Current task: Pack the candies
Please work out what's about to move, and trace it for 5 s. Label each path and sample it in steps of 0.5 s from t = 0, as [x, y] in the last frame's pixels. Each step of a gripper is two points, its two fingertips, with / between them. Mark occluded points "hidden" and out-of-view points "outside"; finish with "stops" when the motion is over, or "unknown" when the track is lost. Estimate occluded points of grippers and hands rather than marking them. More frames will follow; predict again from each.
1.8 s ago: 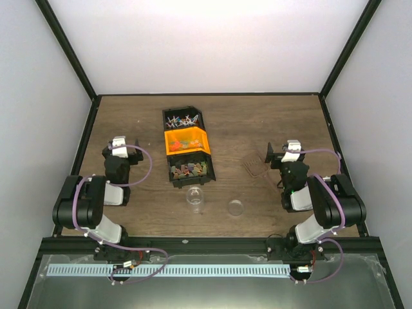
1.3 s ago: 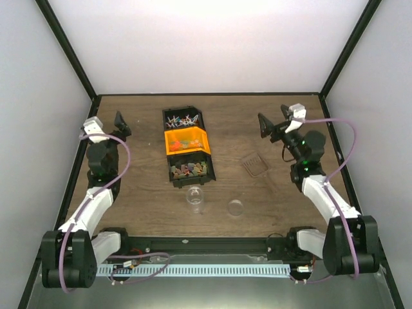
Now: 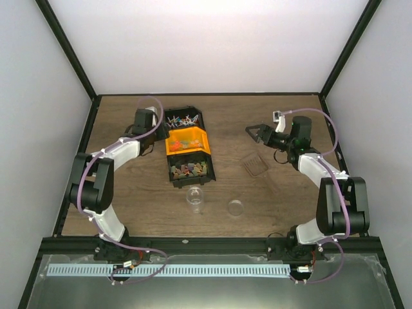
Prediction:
pile of small lollipops: [182, 121] [190, 121] [201, 122] [210, 126] [216, 131] [216, 131] [216, 131] [216, 131] [216, 131] hidden hidden
robot's left gripper: [155, 129]/[168, 126] [166, 136]/[174, 135] [171, 127]/[173, 128] [186, 125]/[188, 126] [184, 122]/[193, 129] [181, 104]/[194, 114] [246, 120]/[254, 131] [252, 153]/[258, 159] [249, 153]/[255, 159] [250, 148]/[253, 150] [251, 151]/[253, 153]
robot's right gripper: [247, 128]/[257, 133] [246, 131]/[257, 136] [246, 133]/[257, 138] [251, 136]/[264, 143] [264, 149]/[278, 160] [266, 169]/[272, 180] [269, 171]/[272, 177] [271, 171]/[276, 179] stops

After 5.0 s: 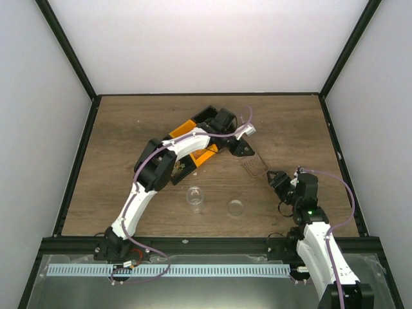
brown slotted scoop: [260, 169] [260, 166] [260, 163] stops
robot's left gripper: [251, 151]/[253, 153] [249, 162]/[251, 164] stops
robot's right gripper: [268, 172]/[275, 182] [267, 172]/[274, 182] [275, 167]/[284, 180] [273, 171]/[282, 184] [272, 162]/[284, 174] [274, 156]/[282, 164] [271, 156]/[276, 162] [271, 158]/[274, 162] [270, 157]/[273, 161] stops

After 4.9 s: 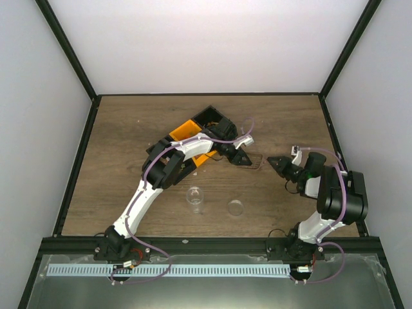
brown slotted scoop: [257, 161] [257, 162] [263, 154] [264, 148] [264, 144] [264, 144] [261, 146] [258, 150] [256, 153] [255, 156] [254, 158]
robot's left gripper: [248, 162]/[250, 164] [247, 162]/[250, 165] [237, 154]/[245, 162] [208, 101]/[222, 114] [176, 123]/[191, 131] [167, 120]/[187, 127] [174, 137]/[195, 148] [175, 171]/[190, 184] [188, 195]/[189, 196] [185, 197]/[186, 198] [184, 198]/[185, 198]
robot's right gripper: [268, 158]/[270, 160] [269, 160]/[269, 161] [274, 154]/[275, 155] [275, 149]/[276, 150] [275, 143]/[276, 144] [276, 143]/[276, 144] [273, 144]/[273, 145] [268, 150]/[268, 150] [267, 151]/[267, 152] [266, 155]/[267, 156] [266, 156]/[266, 157]

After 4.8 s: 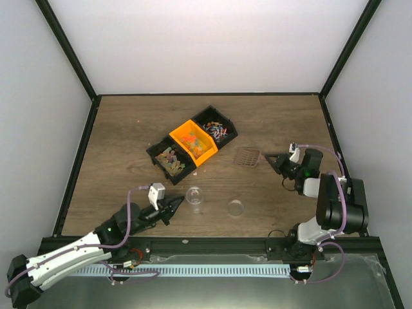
brown slotted scoop: [254, 158] [254, 158] [254, 158] [254, 158] [254, 158] [255, 153] [252, 138] [252, 135] [253, 133] [249, 128] [241, 125]
clear plastic jar: [195, 200] [195, 200] [197, 198] [202, 196] [210, 193] stops
robot's left gripper: [184, 197]/[184, 198] [186, 200]/[187, 201] [188, 201]/[188, 201] [193, 198]/[194, 198] [202, 197]/[203, 198] [190, 184]/[198, 192] [183, 133]/[202, 146] [172, 101]/[184, 109] [179, 121]/[185, 126] [182, 128]/[185, 130] [188, 130]/[190, 132]
robot's right gripper: [266, 156]/[266, 157] [266, 156]/[266, 157] [266, 156]/[266, 157] [266, 156]/[266, 157] [266, 156]/[266, 157] [266, 153]/[267, 153] [263, 137]/[264, 138] [265, 131]/[265, 132] [265, 131]/[265, 132] [260, 127]/[261, 128] [251, 122]/[252, 123]

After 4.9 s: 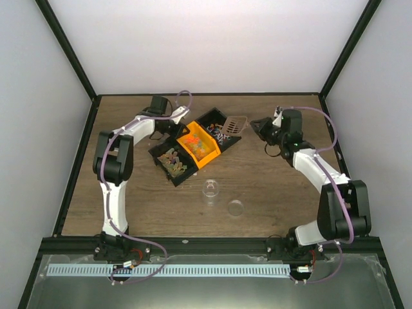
joined black and orange candy bins: [195, 146] [198, 148] [200, 148] [202, 148] [205, 148] stops
brown slotted scoop: [241, 125] [238, 124] [236, 123] [234, 123] [233, 123] [232, 123] [235, 125] [236, 126] [236, 129] [235, 132] [234, 133]
pile of small lollipops: [219, 133] [223, 135] [224, 134] [225, 132] [227, 131] [227, 129] [227, 129] [227, 129] [226, 129] stops
robot's left gripper: [187, 129]/[189, 131] [192, 129]/[194, 131] [194, 127]/[196, 129] [196, 126]/[199, 127] [196, 125]/[199, 127] [199, 126]/[200, 127] stops
robot's right gripper: [251, 123]/[252, 124] [245, 120]/[246, 121] [244, 120]/[246, 121] [241, 122]/[243, 123] [243, 128]/[244, 129] [239, 124]/[241, 125] [239, 125]/[240, 125] [244, 127]/[245, 128] [238, 126]/[239, 127] [235, 128]/[236, 129] [233, 131]/[234, 132]

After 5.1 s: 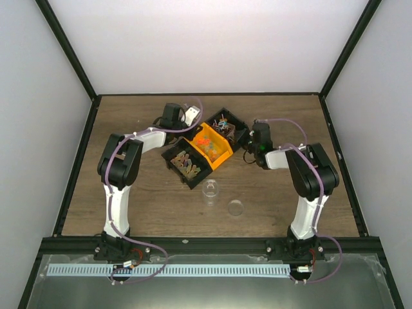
brown slotted scoop: [233, 133] [230, 130] [232, 131] [234, 133] [236, 134] [237, 134] [239, 134] [242, 135] [245, 137] [241, 139] [240, 141]
pile of small lollipops: [224, 127] [222, 124] [224, 126] [226, 128] [228, 130] [229, 129] [230, 129] [233, 130] [234, 132] [231, 133] [230, 136]
robot's right gripper: [234, 135]/[235, 135] [232, 134]/[233, 135] [234, 135]/[234, 136] [236, 137]/[237, 138] [238, 139]/[239, 139] [242, 140]/[242, 141] [243, 137]/[244, 138] [248, 139]/[248, 140] [250, 140]/[251, 141] [250, 142]/[250, 143] [249, 143]/[249, 144]

